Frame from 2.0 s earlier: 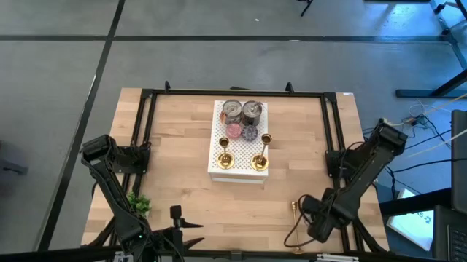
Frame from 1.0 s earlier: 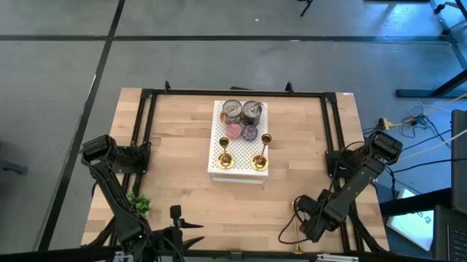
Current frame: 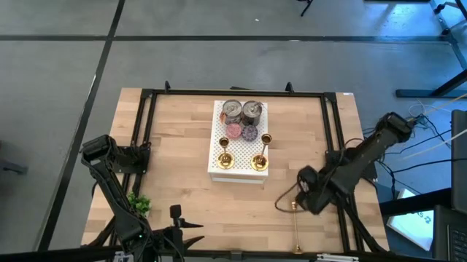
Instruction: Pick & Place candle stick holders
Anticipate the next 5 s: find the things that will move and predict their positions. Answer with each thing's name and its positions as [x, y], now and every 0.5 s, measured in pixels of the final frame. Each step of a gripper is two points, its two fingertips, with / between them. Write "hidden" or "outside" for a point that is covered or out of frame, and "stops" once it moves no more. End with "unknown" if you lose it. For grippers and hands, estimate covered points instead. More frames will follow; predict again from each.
silver glass jar with lid: hidden hidden [301, 126] [293, 125] [282, 125] [276, 130] [273, 132] [269, 132] [266, 132] stops
robot's right gripper: [302, 194]/[314, 182] [299, 159]/[312, 148] [294, 135]/[308, 124] [287, 131]/[301, 122] [274, 129]/[287, 121] [266, 139]/[278, 129] [263, 139]/[276, 129] [260, 138]/[273, 128] [258, 140]/[270, 130] stops

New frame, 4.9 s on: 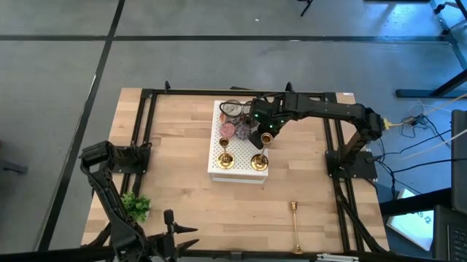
robot's right gripper: [256, 142]/[268, 130] [255, 139]/[268, 127] [255, 135]/[267, 122] [256, 135]/[269, 122] [263, 124]/[277, 111] [277, 132]/[287, 120] [299, 138]/[299, 137] [290, 133]/[290, 133] [277, 132]/[277, 132] [268, 133]/[268, 133] [269, 130]/[269, 130]

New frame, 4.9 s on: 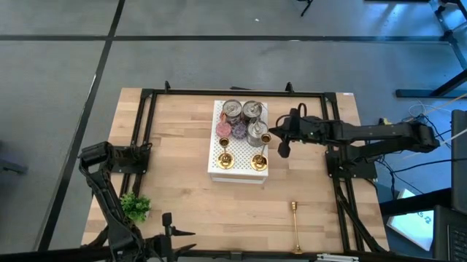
gold candlestick holder: [296, 229] [296, 229] [296, 229] [296, 229] [296, 229] [296, 229] [295, 229] [282, 229] [263, 227] [256, 231] [249, 235]
robot's left gripper: [196, 234]/[196, 244] [195, 236]/[196, 246] [195, 240]/[195, 250] [195, 242]/[195, 251] [195, 242]/[195, 251] [195, 241]/[195, 251] [195, 241]/[195, 250] [198, 236]/[199, 245] [209, 224]/[212, 232] [232, 232]/[233, 241] [245, 231]/[246, 240]
robot's right gripper: [268, 131]/[268, 130] [277, 144]/[277, 144] [296, 200]/[296, 200] [308, 234]/[309, 233] [302, 230]/[309, 225] [296, 231]/[303, 226] [293, 231]/[297, 228] [279, 231]/[279, 230] [257, 223]/[257, 222] [240, 223]/[241, 222] [244, 237]/[244, 236]

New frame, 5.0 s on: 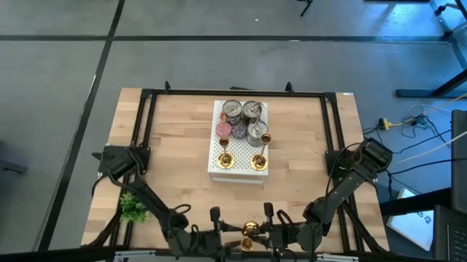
gold candlestick holder: [249, 235] [246, 231] [244, 230] [239, 223] [235, 204] [240, 187] [244, 170] [243, 163] stops
robot's left gripper: [245, 231]/[246, 240] [244, 229]/[246, 239] [247, 228]/[248, 234] [238, 227]/[239, 227] [241, 203]/[241, 204] [247, 171]/[247, 171] [247, 163]/[247, 164] [245, 158]/[246, 159] stops
robot's right gripper: [244, 237]/[244, 236] [240, 232]/[240, 231] [239, 232]/[239, 230] [239, 234]/[239, 228] [243, 243]/[242, 232] [255, 238]/[256, 227] [261, 254]/[258, 244] [261, 256]/[258, 250] stops

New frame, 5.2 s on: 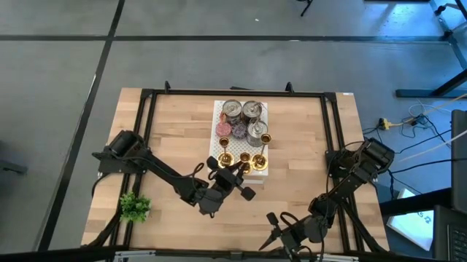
gold candlestick holder: [245, 164] [244, 164] [244, 162] [244, 160] [244, 158] stops
robot's left gripper: [247, 159]/[247, 159] [247, 159]/[247, 159] [247, 157]/[247, 157] [246, 156]/[247, 156] [246, 152]/[247, 152] [246, 151]/[246, 151] [245, 150]/[245, 150] [246, 151]/[247, 152] [244, 150]/[249, 155] [239, 151]/[248, 158] [237, 161]/[246, 169]

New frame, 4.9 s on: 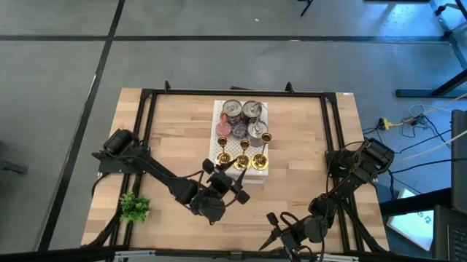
robot's left gripper: [238, 159]/[247, 167] [233, 185]/[240, 195] [225, 203]/[231, 215] [225, 201]/[230, 212] [216, 184]/[222, 194] [205, 173]/[212, 183] [209, 187]/[215, 198] [207, 183]/[213, 193] [226, 181]/[232, 191] [239, 206]/[237, 218] [207, 181]/[203, 192]
robot's right gripper: [262, 255]/[259, 250] [257, 247]/[255, 242] [272, 259]/[267, 255] [292, 206]/[290, 201] [297, 189]/[295, 184] [293, 180]/[291, 175] [287, 168]/[286, 164] [287, 155]/[286, 151] stops

